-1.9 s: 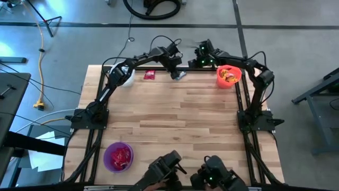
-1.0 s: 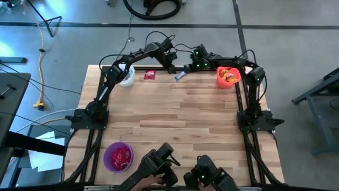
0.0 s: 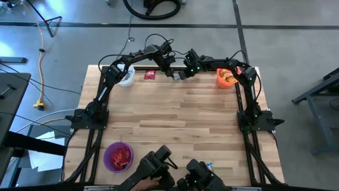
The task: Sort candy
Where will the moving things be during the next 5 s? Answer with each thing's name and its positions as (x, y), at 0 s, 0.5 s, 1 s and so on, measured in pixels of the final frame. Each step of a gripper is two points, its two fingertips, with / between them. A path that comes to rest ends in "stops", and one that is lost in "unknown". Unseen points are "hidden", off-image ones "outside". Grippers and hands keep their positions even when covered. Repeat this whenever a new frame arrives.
blue and white wrapped candy: (179, 77) (176, 77) (176, 77) (175, 77) (174, 77) (174, 77) (173, 76) (157, 75) (142, 74) (126, 72) (126, 72)
robot's left gripper: (171, 75)/(173, 77) (172, 78)/(173, 80) (172, 78)/(173, 80) (172, 78)/(173, 81) (171, 78)/(172, 81) (171, 79)/(171, 79) (170, 77)/(170, 77) (169, 63)/(169, 63) (138, 65)/(138, 65) (120, 76)/(120, 76) (122, 75)/(122, 75)
robot's right gripper: (183, 76)/(183, 76) (182, 77)/(182, 77) (181, 75)/(181, 75) (179, 74)/(179, 74) (179, 77)/(179, 77) (180, 77)/(180, 77) (180, 73)/(180, 73) (181, 63)/(181, 63) (182, 62)/(182, 62) stops

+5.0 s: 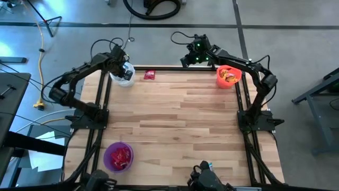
robot's left gripper: (122, 75)/(122, 75) (124, 72)/(126, 73) (128, 59)/(131, 61) (140, 66)/(142, 69) (152, 73)/(152, 74) (150, 74)/(153, 78) (151, 74)/(154, 77) (154, 79)/(154, 79) (153, 78)/(155, 80) (152, 79)/(155, 81) (158, 78)/(158, 78)

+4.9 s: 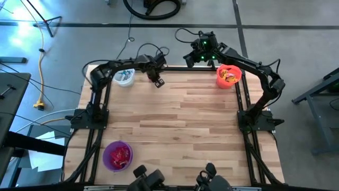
red candy packet: (152, 75) (147, 90) (135, 110) (117, 138) (117, 150) (120, 153) stops
robot's left gripper: (156, 80)/(156, 80) (155, 81)/(155, 81) (134, 112)/(134, 112) (114, 144)/(114, 144) (116, 147)/(116, 147) (114, 154)/(114, 155) (114, 154)/(114, 158) (117, 152)/(117, 155) (121, 150)/(121, 150) (121, 151)/(121, 154) (117, 149)/(117, 149)
robot's right gripper: (184, 58)/(184, 58) (184, 63)/(184, 63) (182, 66)/(182, 66) (176, 72)/(176, 72) (173, 79)/(173, 79) (180, 89)/(180, 89) (193, 121)/(193, 121) (206, 152)/(206, 152) (211, 170)/(216, 165) (208, 169)/(214, 165) (208, 167)/(208, 166)

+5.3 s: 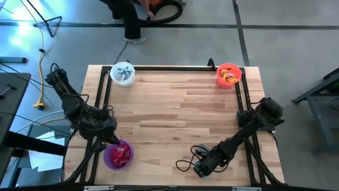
blue and white wrapped candy: (202, 169) hidden (168, 130) (168, 130) (167, 129) hidden (163, 129) (156, 128) (153, 130) stops
robot's left gripper: (120, 144)/(120, 144) (131, 129)/(131, 129) (137, 120)/(137, 122) (139, 123)/(139, 125) (139, 123)/(139, 125) (140, 120)/(140, 121) (140, 117)/(140, 118) (146, 126)/(148, 129) (149, 126)/(151, 129) (153, 132)/(153, 134) (153, 131)/(154, 132)
robot's right gripper: (201, 165)/(201, 165) (180, 138)/(180, 138) (170, 120)/(170, 120) (171, 132)/(176, 128) (168, 135)/(173, 130) (172, 135)/(174, 132) (168, 132)/(168, 132) (161, 131)/(161, 131) (159, 133)/(159, 133) stops

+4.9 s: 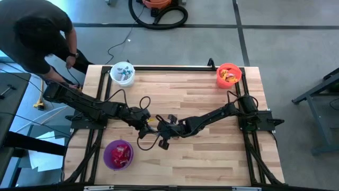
blue and white wrapped candy: (153, 130) (153, 118) (145, 92) (128, 71) (127, 71) stops
robot's left gripper: (153, 132)/(154, 133) (155, 125)/(155, 126) (147, 93)/(147, 93) (125, 75)/(125, 75) (124, 77)/(126, 77) (124, 74)/(127, 76) (139, 82)/(140, 82) (143, 95)/(143, 95) (136, 98)/(136, 98) (133, 104)/(133, 104) (134, 103)/(134, 103)
robot's right gripper: (158, 132)/(158, 132) (159, 126)/(160, 124) (173, 110)/(176, 105) (178, 103)/(178, 103) (175, 102)/(175, 102) (175, 98)/(175, 98) (181, 92)/(181, 92) (205, 93)/(205, 93) (217, 93)/(217, 93) stops

